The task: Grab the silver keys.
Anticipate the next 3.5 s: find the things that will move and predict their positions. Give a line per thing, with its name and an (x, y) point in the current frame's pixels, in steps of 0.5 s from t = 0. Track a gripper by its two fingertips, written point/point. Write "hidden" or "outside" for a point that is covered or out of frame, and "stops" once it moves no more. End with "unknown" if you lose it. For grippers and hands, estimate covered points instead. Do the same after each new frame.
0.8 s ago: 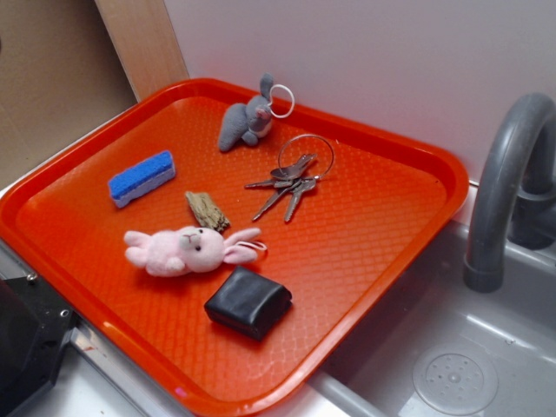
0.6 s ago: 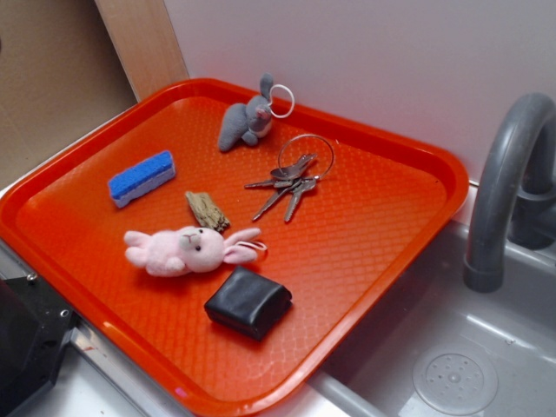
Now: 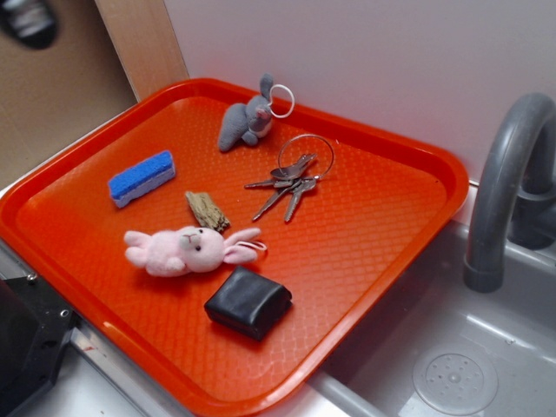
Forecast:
silver keys on a ring: (292, 176) (292, 176) (292, 176) (289, 180) (285, 183) (285, 178) (275, 119) (178, 30)
robot's right gripper: (11, 22)/(46, 41) (180, 12)/(222, 39) (277, 84)/(306, 125) (286, 158)/(309, 197) (283, 173)/(296, 194) (280, 154)/(289, 164) (249, 86)/(262, 94) outside

